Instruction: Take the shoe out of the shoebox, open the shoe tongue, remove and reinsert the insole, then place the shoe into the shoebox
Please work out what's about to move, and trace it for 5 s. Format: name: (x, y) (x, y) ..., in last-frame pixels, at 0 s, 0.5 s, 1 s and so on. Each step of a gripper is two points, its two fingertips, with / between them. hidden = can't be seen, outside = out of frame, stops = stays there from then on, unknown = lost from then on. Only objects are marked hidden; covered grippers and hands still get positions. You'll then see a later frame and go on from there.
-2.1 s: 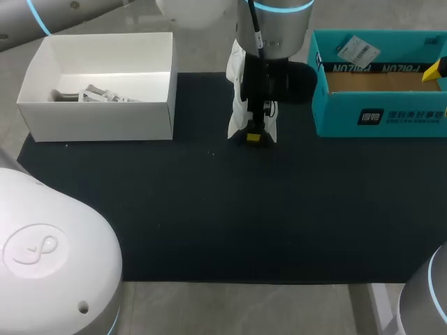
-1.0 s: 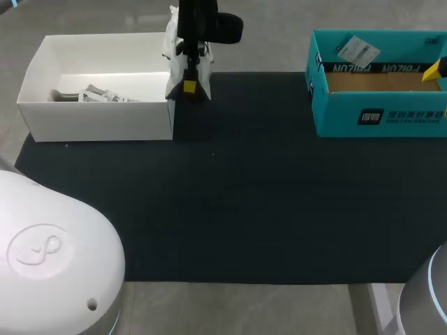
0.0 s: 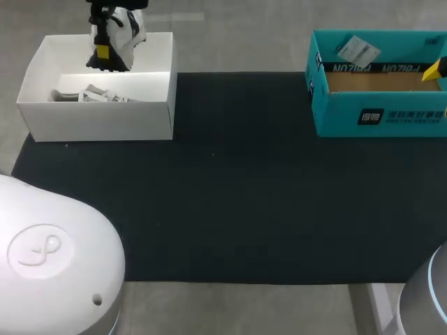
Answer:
white sneaker with black N logo: (117, 38) (109, 30) (97, 24) (78, 21) (59, 19) (62, 18) (69, 14) (78, 14) (87, 21) (94, 36) (97, 57)
left gripper: (103, 60)/(106, 56) (95, 53)/(98, 49) (81, 47)/(85, 44) (61, 45)/(65, 41) (41, 43)/(45, 39) (44, 41)/(49, 38) (39, 34)/(44, 31) (32, 30)/(39, 28) (31, 33)/(37, 31) (35, 38)/(41, 37) (41, 54)/(47, 53)

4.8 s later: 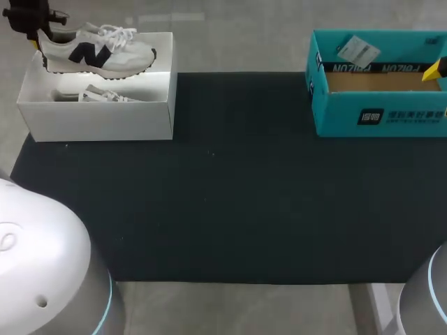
white sneaker with black N logo: (95, 54) (99, 61) (105, 73) (109, 82) stops
left gripper: (38, 50)/(44, 49) (45, 60)/(50, 59) (53, 73)/(59, 71) (57, 84)/(66, 82) (52, 78)/(76, 77) (39, 63)/(74, 62) (27, 54)/(63, 56) (18, 51)/(55, 55) (20, 70)/(57, 74) (28, 90)/(62, 94) (36, 98)/(63, 102)

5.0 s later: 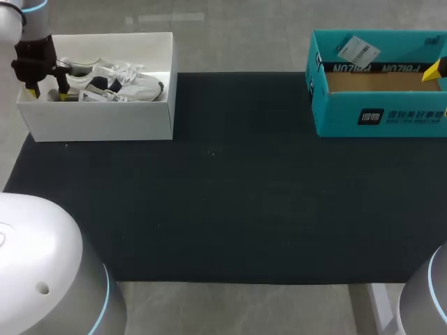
white sneaker with black N logo: (101, 110) (101, 110) (100, 109) (97, 100) (93, 78) (87, 51) (85, 30) (87, 27) (104, 31) (122, 35) (149, 61)
left gripper: (36, 98)/(63, 102) (42, 104)/(59, 107) (45, 110)/(57, 111) (44, 102)/(52, 102) (37, 81)/(44, 80) (27, 52)/(34, 51) (22, 29)/(29, 27) (23, 24)/(30, 23) (37, 27)/(44, 26) (52, 29)/(59, 28) (77, 53)/(85, 53)

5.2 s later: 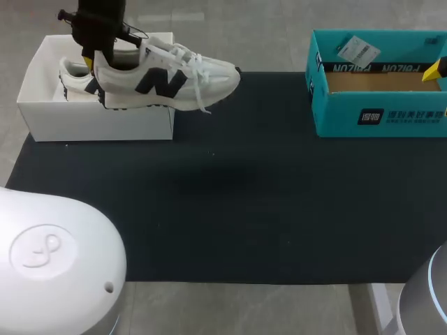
white sneaker with black N logo: (164, 77) (193, 87) (227, 101) (258, 112) (262, 133) (265, 156) (265, 186) (273, 193) stops
left gripper: (92, 70)/(99, 70) (118, 86)/(126, 87) (150, 100)/(159, 100) (180, 111)/(189, 112) (188, 131)/(196, 132) (194, 154)/(202, 155) (198, 180)/(207, 182) (208, 186)/(219, 188) (205, 178)/(229, 181) (202, 171)/(238, 174) (192, 148)/(235, 146)

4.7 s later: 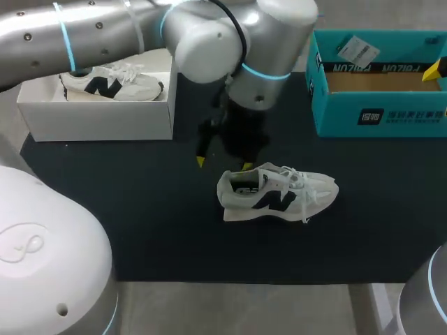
left gripper: (200, 167)/(242, 171) (186, 134)/(230, 130) (173, 121)/(217, 111) (160, 119)/(201, 103) (144, 129)/(177, 104) (140, 141)/(159, 109) (147, 142)/(148, 110) (149, 155)/(140, 120) (157, 176)/(151, 143) (183, 199)/(176, 167) (189, 205)/(183, 174)

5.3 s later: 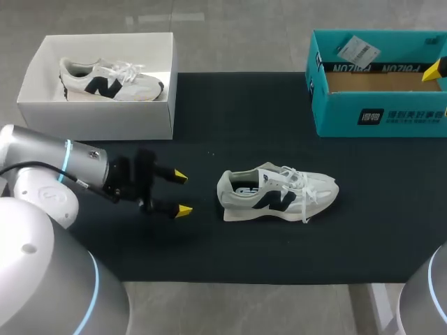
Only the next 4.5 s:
left gripper: (193, 209)/(188, 178) (214, 209)/(210, 180) (229, 212)/(224, 182) (238, 212)/(233, 181) (239, 211)/(235, 180) stops
right gripper: (422, 81)/(445, 115) (422, 81)/(445, 115) (422, 81)/(445, 115) (422, 81)/(445, 115) (422, 81)/(445, 115) (422, 81)/(445, 115) (422, 81)/(445, 115) (422, 81)/(445, 115) (422, 81)/(445, 115) (398, 87)/(425, 120)

